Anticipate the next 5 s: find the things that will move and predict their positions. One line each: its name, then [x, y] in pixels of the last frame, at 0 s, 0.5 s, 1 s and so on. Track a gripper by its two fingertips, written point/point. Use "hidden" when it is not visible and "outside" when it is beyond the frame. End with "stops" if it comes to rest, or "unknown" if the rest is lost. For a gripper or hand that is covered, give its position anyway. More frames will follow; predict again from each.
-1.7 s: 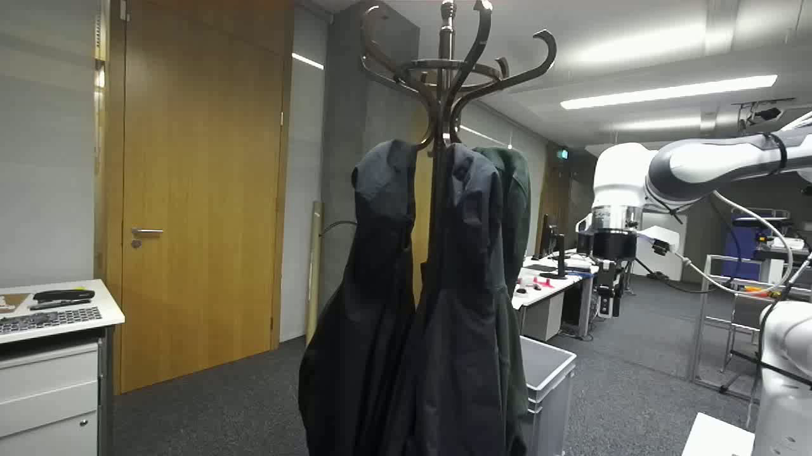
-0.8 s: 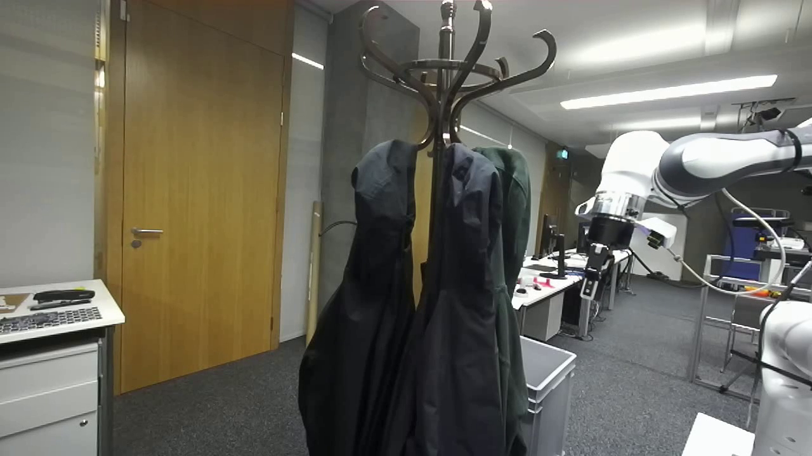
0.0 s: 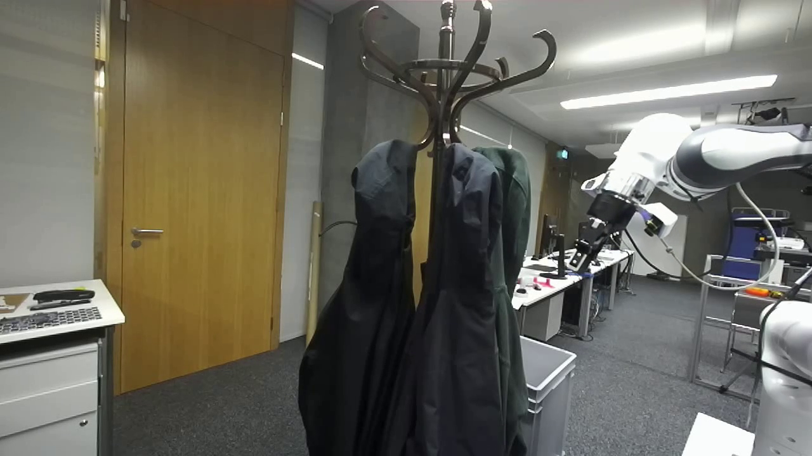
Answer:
gripper: [576, 271]/[571, 267] [580, 253]/[575, 248] [585, 232]/[582, 228] [572, 205]/[568, 202] [564, 185]/[559, 182] [562, 161]/[558, 157] [563, 142]/[558, 138] [563, 143]/[558, 139] [570, 114]/[562, 109] [576, 90]/[566, 82] [580, 59]/[572, 47]

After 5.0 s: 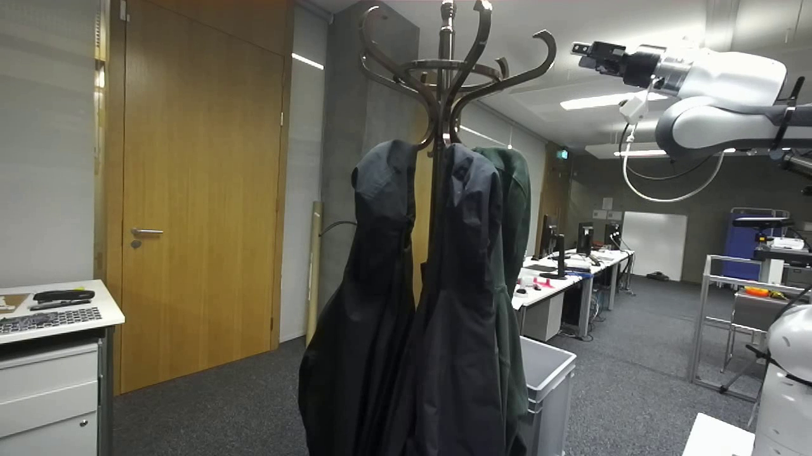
dark grey hooded jacket: [458, 312] [458, 312] [458, 312] [458, 312] [458, 312] [458, 312] [460, 312] [462, 312] [467, 311] [472, 310] [478, 308]
gripper: [580, 59]/[572, 47] [589, 27]/[582, 11] [571, 45]/[563, 31] [559, 60]/[550, 48] [559, 61]/[550, 50] [563, 62]/[553, 52] [565, 64]/[554, 53] [566, 65]/[554, 55] [566, 69]/[554, 59] [566, 72]/[553, 62] [564, 78]/[550, 69]

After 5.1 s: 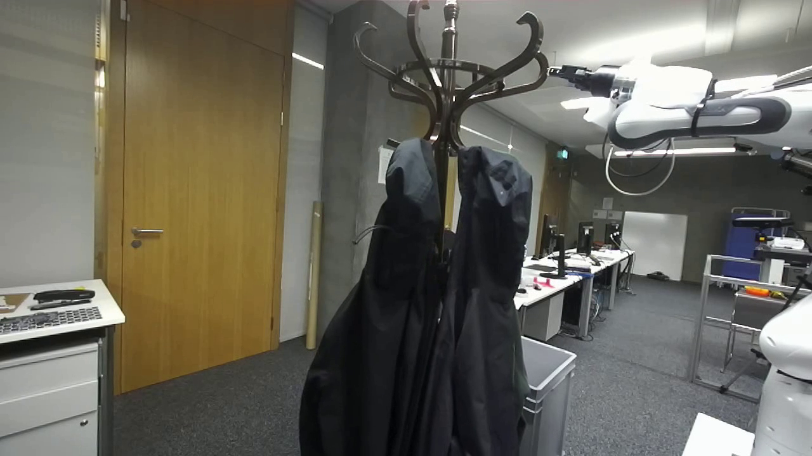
gripper: [564, 80]/[550, 71] [565, 87]/[550, 79] [558, 95]/[542, 92] [557, 96]/[542, 100] [561, 95]/[550, 104] [566, 76]/[556, 85] [569, 55]/[561, 65] [576, 44]/[568, 55] [582, 41]/[572, 51] [578, 39]/[565, 47] [571, 39]/[556, 45]

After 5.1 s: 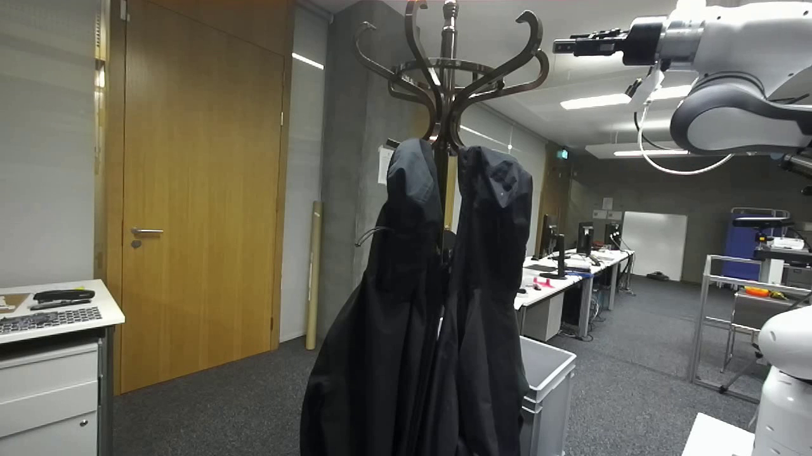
gripper: [570, 39]/[554, 45] [561, 41]/[543, 46] [565, 36]/[544, 40] [573, 32]/[549, 36] [581, 30]/[555, 35] [584, 29]/[558, 34] [584, 33]/[562, 35] [585, 35]/[566, 34] [580, 37]/[563, 36] [575, 42]/[559, 40] [567, 49]/[551, 47]

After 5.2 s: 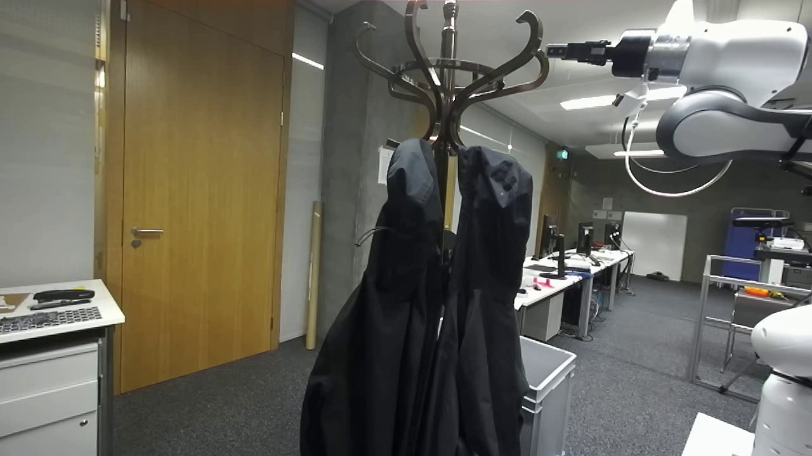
black hooded jacket: [382, 314] [382, 314] [382, 314] [382, 314] [382, 314] [382, 314] [383, 314] [388, 314] [396, 314] [408, 314] [417, 314]
dark grey hooded jacket: [482, 307] [482, 307] [482, 307] [482, 307] [482, 307] [482, 307] [483, 306] [486, 305] [490, 303] [495, 302] [499, 301]
gripper: [562, 52]/[547, 49] [552, 53]/[537, 50] [541, 51]/[526, 47] [533, 47]/[517, 45] [529, 46]/[511, 44] [529, 43]/[510, 42] [531, 44]/[511, 44] [536, 45]/[516, 44] [543, 44]/[522, 42] [553, 42]/[532, 39] [558, 46]/[537, 43]

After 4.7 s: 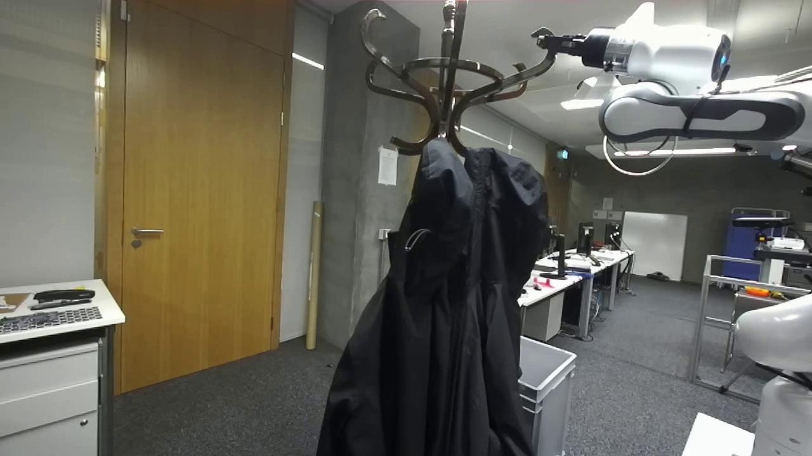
gripper: [555, 43]/[534, 40] [559, 47]/[538, 44] [560, 47]/[539, 44] [575, 32]/[559, 24] [594, 25]/[582, 15] [615, 31]/[602, 25] [638, 46]/[626, 44] [656, 70]/[645, 73] [644, 101]/[634, 105] [622, 135]/[616, 140] [605, 159]/[604, 164]

